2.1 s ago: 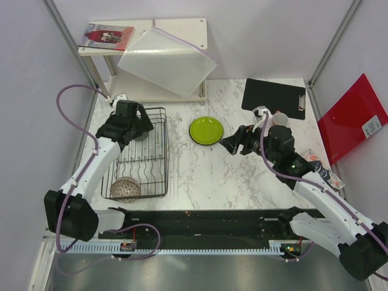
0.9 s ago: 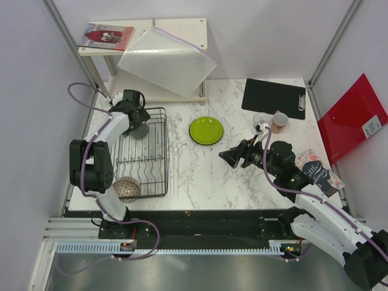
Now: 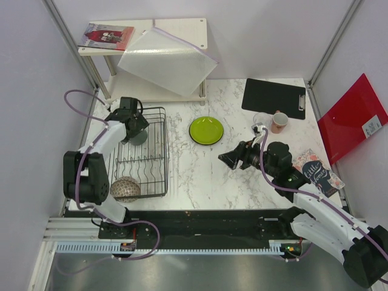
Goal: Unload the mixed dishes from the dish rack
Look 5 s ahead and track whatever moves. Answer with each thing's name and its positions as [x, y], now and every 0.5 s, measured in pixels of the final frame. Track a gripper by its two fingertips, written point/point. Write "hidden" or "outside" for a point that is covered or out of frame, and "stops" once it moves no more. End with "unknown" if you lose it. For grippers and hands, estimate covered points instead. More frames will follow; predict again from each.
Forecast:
dark green mug: [138, 135] [159, 126] [180, 126] [204, 140] [208, 141] [211, 141] [223, 134] [257, 122] [289, 121] [306, 114] [305, 118]
robot's left gripper: [128, 139]/[143, 127] [150, 132]/[161, 123] [179, 130]/[178, 128] [203, 143]/[201, 143] [207, 144]/[204, 144] [209, 144]/[206, 144] [194, 118]/[202, 112] [164, 139]/[176, 126] [162, 155]/[173, 142] [164, 158]/[176, 145] [164, 163]/[176, 150]
robot's right gripper: [219, 156]/[230, 152] [220, 151]/[230, 148] [217, 149]/[224, 145] [212, 148]/[217, 142] [207, 143]/[211, 140] [212, 141]/[212, 141] [232, 133]/[232, 133] [266, 126]/[267, 126] [299, 141]/[300, 142] [312, 123]/[312, 124] [310, 128]/[310, 128]

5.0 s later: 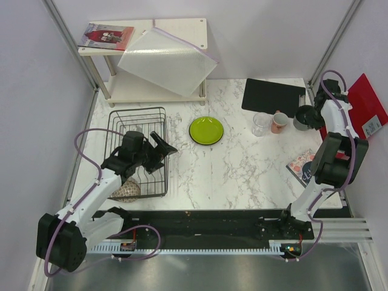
dark green mug: [305, 118] [300, 124] [298, 127] stops
robot's left gripper: [164, 163]/[176, 150] [164, 165]/[176, 152] [164, 165]/[176, 152] [163, 165]/[176, 152] [146, 153]/[163, 143] [126, 168]/[140, 155] [127, 176]/[137, 160] [115, 179]/[124, 161] [122, 191]/[129, 174] [128, 181]/[130, 177] [130, 179]/[130, 179]
robot's right gripper: [310, 128]/[310, 128] [304, 136]/[304, 136] [299, 128]/[306, 137] [297, 120]/[305, 133] [237, 133]/[248, 139] [203, 172]/[216, 168] [200, 169]/[213, 163] [199, 170]/[212, 165] [199, 171]/[212, 165] [202, 169]/[215, 163] [202, 169]/[216, 163]

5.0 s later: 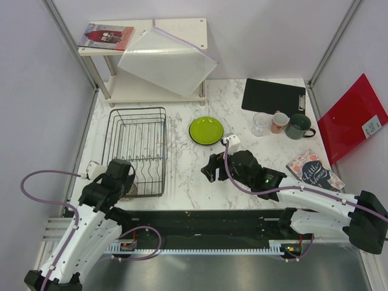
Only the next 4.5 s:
brown patterned bowl: [122, 188] [119, 185] [120, 185] [125, 143] [195, 134] [230, 149] stops
robot's left gripper: [130, 179]/[130, 179] [125, 173]/[125, 173] [126, 175]/[126, 175] [134, 143]/[134, 143] [201, 138]/[201, 138] [241, 159]/[241, 159] [235, 167]/[235, 167] [230, 163]/[235, 169] [226, 150]/[240, 166] [181, 135]/[203, 143]
robot's right gripper: [202, 169]/[216, 163] [202, 171]/[215, 165] [200, 174]/[212, 168] [204, 164]/[217, 158] [254, 132]/[271, 133] [284, 135]/[300, 139] [281, 139]/[298, 143] [280, 142]/[297, 146] [287, 140]/[304, 145] [278, 144]/[296, 148]

